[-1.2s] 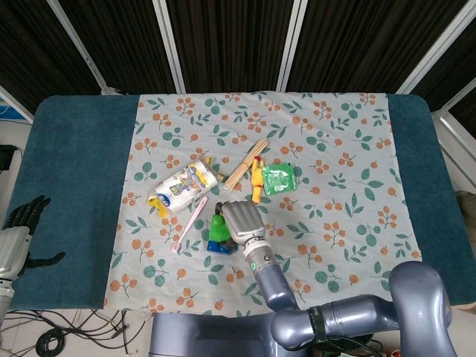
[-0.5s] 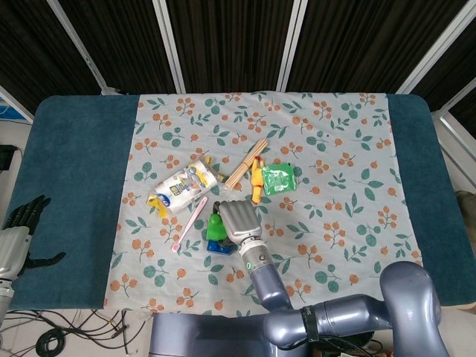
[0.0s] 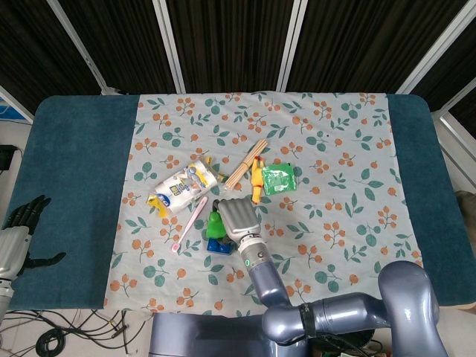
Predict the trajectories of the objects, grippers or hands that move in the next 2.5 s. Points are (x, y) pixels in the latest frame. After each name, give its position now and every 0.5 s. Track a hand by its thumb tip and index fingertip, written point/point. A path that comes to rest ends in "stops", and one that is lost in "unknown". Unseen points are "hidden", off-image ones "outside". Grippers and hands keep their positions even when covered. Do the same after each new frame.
right robot hand: (220, 239)/(214, 209) (223, 240)/(217, 212) (222, 243)/(216, 215) (223, 244)/(215, 216) (226, 244)/(213, 204) (249, 240)/(233, 190)

